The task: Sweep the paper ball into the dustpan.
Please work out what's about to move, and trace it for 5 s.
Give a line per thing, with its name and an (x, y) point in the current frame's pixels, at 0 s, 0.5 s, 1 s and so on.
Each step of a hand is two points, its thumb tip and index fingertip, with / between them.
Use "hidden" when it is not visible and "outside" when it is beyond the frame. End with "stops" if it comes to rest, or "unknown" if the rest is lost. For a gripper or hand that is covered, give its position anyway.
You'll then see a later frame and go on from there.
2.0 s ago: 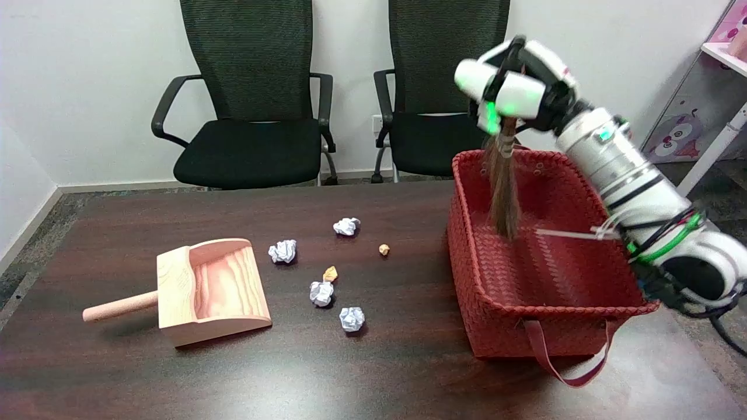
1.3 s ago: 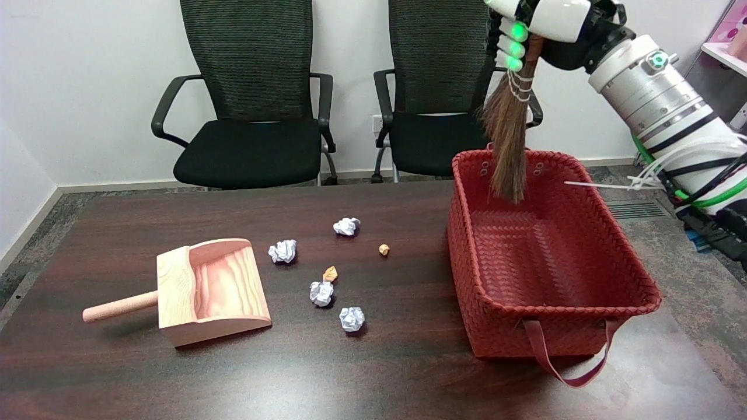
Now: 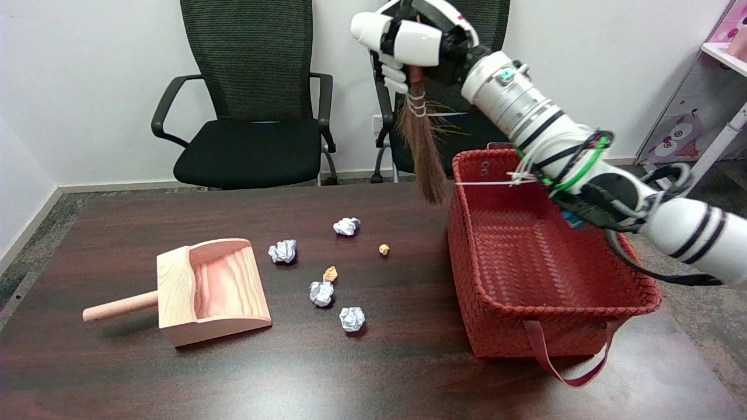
brown straw hand broom: (421, 126) (397, 145) (386, 167) (379, 191) (373, 215) (359, 229) (331, 243) (292, 255) (262, 248) (239, 226) (258, 189)
crumpled white paper ball: (282, 251) (282, 251) (282, 251) (282, 251) (282, 251) (282, 251) (282, 251) (273, 253) (260, 257) stops
crumpled white paper ball: (347, 226) (347, 226) (347, 226) (347, 226) (347, 226) (347, 226) hidden (297, 239) (287, 238) stops
crumpled white paper ball: (321, 293) (321, 293) (321, 293) (321, 293) (321, 293) (321, 293) (321, 293) (300, 306) (285, 316) (301, 313) (306, 310)
orange crumpled scrap: (330, 274) (330, 274) (330, 274) (330, 274) (330, 274) (330, 274) (330, 274) hidden (268, 300) stops
small orange crumpled scrap: (384, 250) (384, 250) (384, 250) (384, 250) (384, 250) hidden (370, 251) hidden hidden hidden (365, 241)
white five-fingered robot hand: (357, 26)/(390, 49) (329, 58)/(360, 82) (309, 99)/(342, 117) (294, 146)/(327, 157) (280, 194)/(313, 196) (269, 208)/(302, 210) (246, 203)/(276, 210) (222, 184)/(251, 196) (211, 152)/(238, 169) (212, 110)/(236, 132) (221, 73)/(250, 100)

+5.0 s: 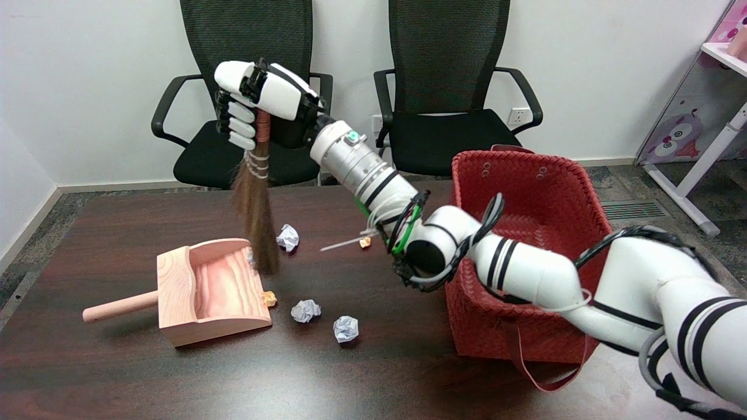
brown straw hand broom: (258, 189) (316, 169) (360, 178) (365, 201) (349, 229) (326, 249) (295, 253) (277, 241) (259, 229) (257, 212) (266, 192)
crumpled white paper ball: (287, 238) (287, 238) (287, 238) (287, 238) (287, 238) (287, 238) (287, 238) (282, 243) (277, 249) stops
crumpled white paper ball: (306, 310) (306, 310) (306, 310) (306, 310) (306, 310) (306, 310) (293, 314) (297, 322) (301, 330) (295, 335) (284, 338)
small orange crumpled scrap: (365, 241) (365, 241) (365, 241) (365, 241) hidden hidden hidden hidden (281, 299) stops
white five-fingered robot hand: (221, 73)/(250, 100) (245, 103)/(275, 121) (275, 141)/(308, 149) (280, 175)/(309, 178) (259, 195)/(289, 201) (239, 190)/(268, 202) (229, 168)/(257, 184) (231, 142)/(258, 161) (233, 116)/(259, 139) (217, 107)/(247, 130) (189, 111)/(226, 132)

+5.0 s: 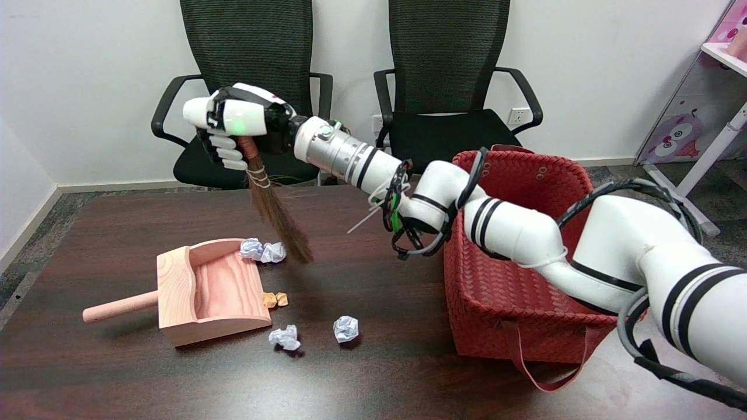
brown straw hand broom: (266, 192) (280, 201) (279, 221) (265, 241) (246, 251) (220, 242) (202, 226) (231, 199) (292, 184) (315, 208) (297, 247)
crumpled white paper ball: (252, 249) (252, 249) (252, 249) (246, 250) (232, 254) (217, 263) (220, 260) stops
crumpled white paper ball: (273, 252) (273, 252) (273, 252) (266, 255) (249, 264) (227, 276) stops
white five-fingered robot hand: (189, 111)/(226, 132) (177, 161)/(215, 171) (164, 205)/(201, 207) (150, 219)/(186, 221) (137, 200)/(173, 209) (125, 157)/(164, 177) (128, 112)/(168, 139) (166, 86)/(204, 117) (222, 98)/(256, 125) (239, 137)/(271, 163) (204, 190)/(236, 211)

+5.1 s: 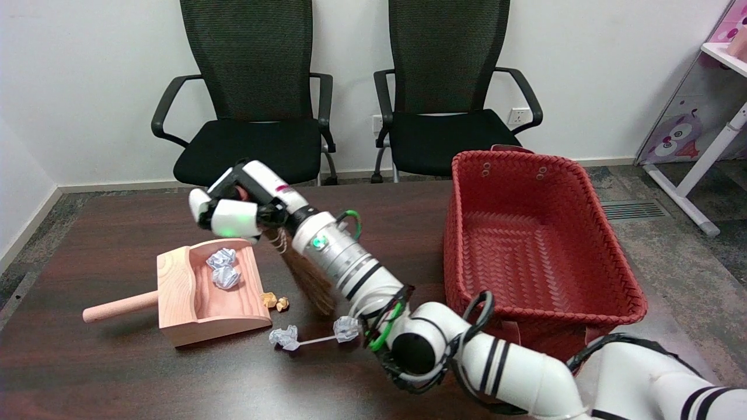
brown straw hand broom: (292, 255) (272, 273) (254, 280) (233, 289) (207, 274) (200, 249) (243, 227) (296, 217) (333, 228) (366, 245) (394, 259)
crumpled white paper ball: (284, 338) (284, 338) (284, 338) (266, 366) stops
orange crumpled scrap: (268, 300) (268, 300) hidden hidden hidden hidden hidden (211, 315) stops
white five-fingered robot hand: (195, 201)/(228, 220) (172, 225)/(203, 239) (156, 228)/(188, 241) (155, 197)/(186, 219) (167, 160)/(189, 187) (182, 119)/(204, 150) (208, 111)/(230, 145) (239, 119)/(261, 154) (271, 136)/(293, 170) (304, 155)/(324, 187) (336, 168)/(354, 201)

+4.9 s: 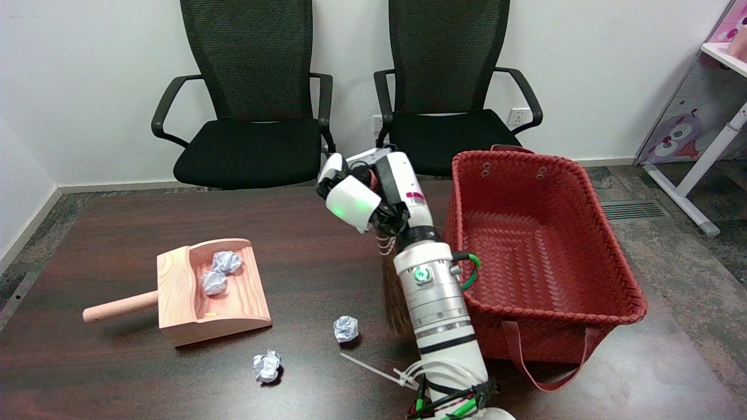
brown straw hand broom: (390, 257) (409, 266) (394, 289) (373, 303) (355, 304) (335, 279) (311, 254) (294, 228) (310, 203) (320, 226) (320, 249)
crumpled white paper ball: (345, 329) (345, 329) (345, 329) (345, 329) (345, 328) (325, 310) (297, 293) (274, 295) (282, 293) stops
white five-fingered robot hand: (330, 167)/(349, 199) (357, 174)/(376, 208) (353, 195)/(371, 228) (332, 213)/(352, 243) (312, 216)/(331, 244) (296, 191)/(312, 220) (295, 157)/(303, 185) (312, 123)/(309, 150) (322, 96)/(320, 126) (274, 131)/(293, 162) (230, 198)/(264, 218)

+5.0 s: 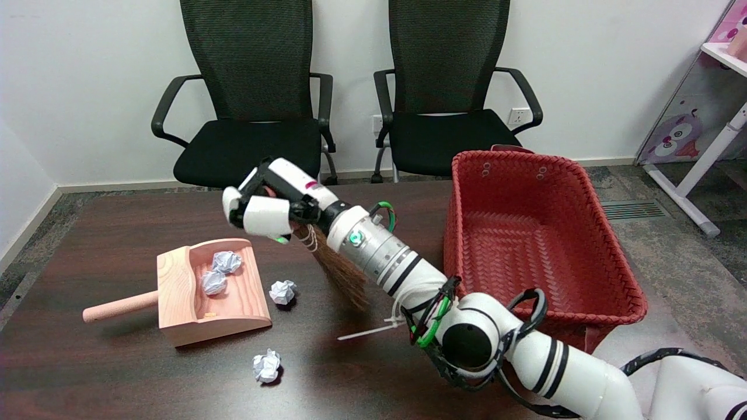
brown straw hand broom: (320, 249) (322, 273) (287, 283) (231, 275) (183, 249) (161, 208) (187, 205) (215, 246) (244, 294) (251, 323) (251, 348)
crumpled white paper ball: (282, 293) (282, 293) (282, 293) hidden (231, 308) (231, 308) (231, 308) hidden hidden hidden hidden
white five-fingered robot hand: (230, 198)/(264, 218) (221, 235)/(252, 247) (192, 228)/(225, 240) (145, 184)/(176, 208) (128, 113)/(158, 150) (146, 32)/(179, 79) (182, 30)/(212, 79) (188, 96)/(220, 139) (190, 171)/(224, 208) (196, 207)/(228, 241) (193, 245)/(224, 275)

